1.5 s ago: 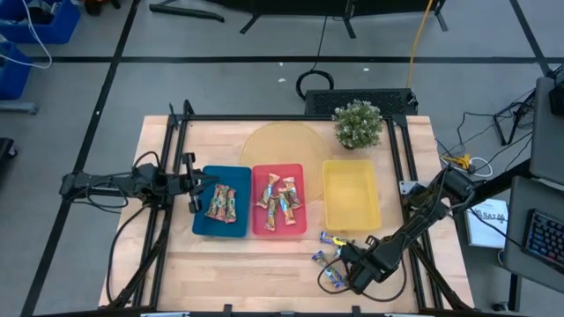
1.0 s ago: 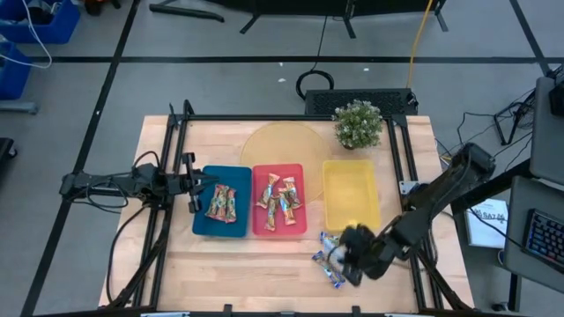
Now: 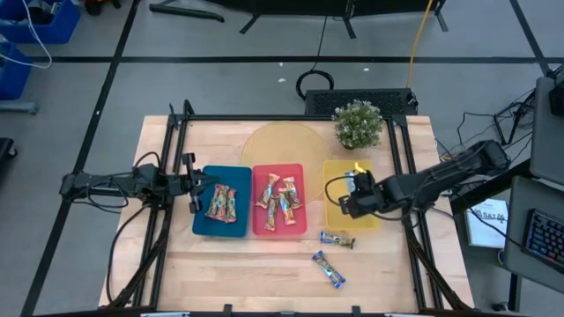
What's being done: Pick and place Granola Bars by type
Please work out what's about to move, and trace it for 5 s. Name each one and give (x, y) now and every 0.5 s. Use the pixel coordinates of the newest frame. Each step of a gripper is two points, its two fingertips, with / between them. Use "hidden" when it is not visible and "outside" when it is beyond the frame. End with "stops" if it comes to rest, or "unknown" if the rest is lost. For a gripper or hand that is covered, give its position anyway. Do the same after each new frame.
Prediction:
silver and blue granola bar: (352, 188) (347, 190) (342, 192) (337, 195) stops
robot's right gripper: (352, 197)/(354, 196) (342, 198)/(344, 197) (340, 199)/(344, 198) (327, 197)/(331, 195) (320, 235)/(320, 235) (340, 278)/(340, 277) (328, 257)/(328, 256) (321, 265)/(328, 255) (329, 277)/(339, 263) (331, 272)/(335, 266) (325, 274)/(328, 268)

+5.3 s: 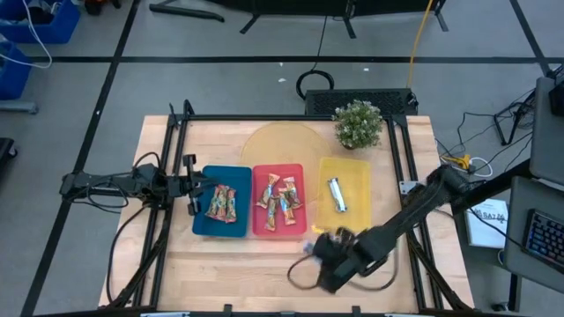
blue granola bar: (322, 259) (338, 193) hidden (337, 191) (333, 197) stops
robot's right gripper: (322, 265)/(324, 261) (345, 192)/(349, 190) (348, 190)/(351, 190) (335, 195)/(337, 195) (331, 198)/(338, 196) (344, 197)/(352, 193) (315, 246)/(318, 241) (332, 262)/(332, 262) (333, 263)/(334, 253) (336, 257)/(338, 244) (334, 251)/(337, 238)

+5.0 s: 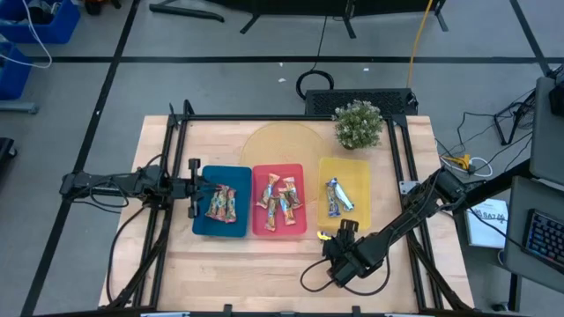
blue granola bar with dark end: (337, 240) (336, 241) (335, 247) (330, 258) (328, 240) (337, 205) (340, 198) (340, 201) stops
robot's left gripper: (222, 188)/(222, 191) (222, 188)/(222, 190) (222, 188)/(222, 190) (222, 188)/(222, 190) (222, 187)/(222, 189) (222, 187)/(222, 189) (222, 186)/(222, 188) (222, 185)/(222, 187) (209, 169)/(209, 172) (216, 178)/(216, 178) (217, 173)/(217, 173)
robot's right gripper: (334, 251)/(337, 238) (340, 245)/(342, 232) (337, 253)/(339, 242) (330, 264)/(331, 261) (320, 255)/(320, 252) (342, 198)/(344, 198) (339, 203)/(341, 203) (335, 204)/(341, 201) (337, 192)/(337, 189) (351, 190)/(351, 190) (364, 178)/(364, 178)

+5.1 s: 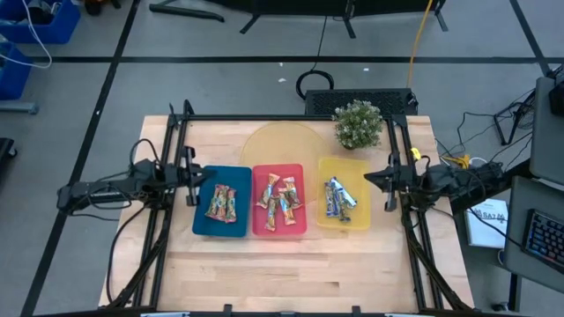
robot's right gripper: (364, 176)/(364, 176) (356, 179)/(356, 179) (353, 180)/(353, 180) (353, 180)/(353, 180) (352, 187)/(352, 187) stops

